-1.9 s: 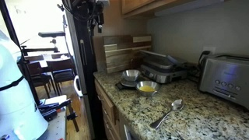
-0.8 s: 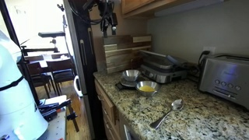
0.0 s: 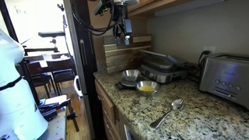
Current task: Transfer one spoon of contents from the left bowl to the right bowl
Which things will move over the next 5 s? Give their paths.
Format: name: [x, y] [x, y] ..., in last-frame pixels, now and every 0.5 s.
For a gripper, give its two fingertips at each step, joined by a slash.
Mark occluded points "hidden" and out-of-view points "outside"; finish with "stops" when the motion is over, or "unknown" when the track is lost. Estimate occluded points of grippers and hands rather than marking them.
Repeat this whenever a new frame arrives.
metal spoon: [168, 113] [168, 113] [168, 113] [168, 113] [168, 113] [168, 113] [168, 113] [168, 113] [168, 113] [169, 113] [166, 101]
black two-finger gripper: [118, 46]/[127, 45] [122, 48]/[131, 47] [134, 58]/[148, 60] [143, 68]/[160, 72] [147, 77]/[165, 82] [153, 88]/[172, 96] [159, 99]/[179, 110] [161, 106]/[178, 117] [166, 109]/[174, 114] [170, 111]/[172, 113] [168, 99]/[171, 100]

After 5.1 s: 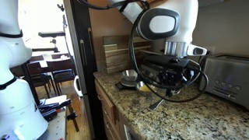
metal spoon: [165, 98] [151, 83] [146, 84] [148, 86] [148, 86] [149, 84] [150, 84] [151, 85] [151, 87] stops
black two-finger gripper: [168, 96]/[170, 97] [154, 82]/[156, 83] [146, 84]/[149, 85] [147, 86]/[150, 87] [148, 86]/[150, 86] [148, 85]/[150, 84] [149, 85]/[151, 84] [150, 86]/[152, 85] [151, 88]/[152, 87] [150, 89]/[152, 88] [149, 89]/[151, 88]

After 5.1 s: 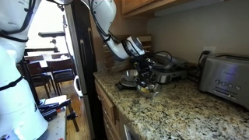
metal spoon: [150, 88] [150, 89] [150, 89] [149, 88] [150, 86] [150, 81] [149, 75] [142, 71] [136, 72] [136, 69] [139, 67]
black two-finger gripper: [149, 89]/[151, 88] [149, 90]/[151, 89] [149, 90]/[151, 89] [149, 89]/[150, 88] [149, 87]/[150, 86] [149, 82]/[151, 81] [148, 76]/[150, 75] [141, 72]/[142, 72] [135, 73]/[137, 72] [136, 70]/[137, 69] [138, 69]/[139, 68]

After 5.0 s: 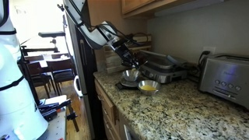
metal spoon: [139, 67] [138, 67] [137, 68] [137, 66] [137, 66] [138, 66] [139, 68] [140, 70] [143, 69] [148, 69] [156, 76]
black two-finger gripper: [138, 69]/[139, 68] [138, 68]/[139, 67] [138, 68]/[139, 67] [137, 67]/[138, 66] [137, 66]/[138, 65] [137, 65]/[138, 64] [137, 68]/[139, 66] [139, 70]/[140, 68] [142, 68]/[143, 67] [148, 67]/[149, 66] [157, 74]/[159, 73]

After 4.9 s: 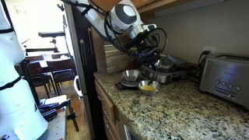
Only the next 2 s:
metal spoon: [154, 73] [162, 86] [168, 99] [171, 107] [171, 110]
black two-finger gripper: [154, 70]/[156, 70] [164, 83]/[167, 83] [170, 96]/[173, 97] [173, 105]/[175, 106] [173, 108]/[175, 109]

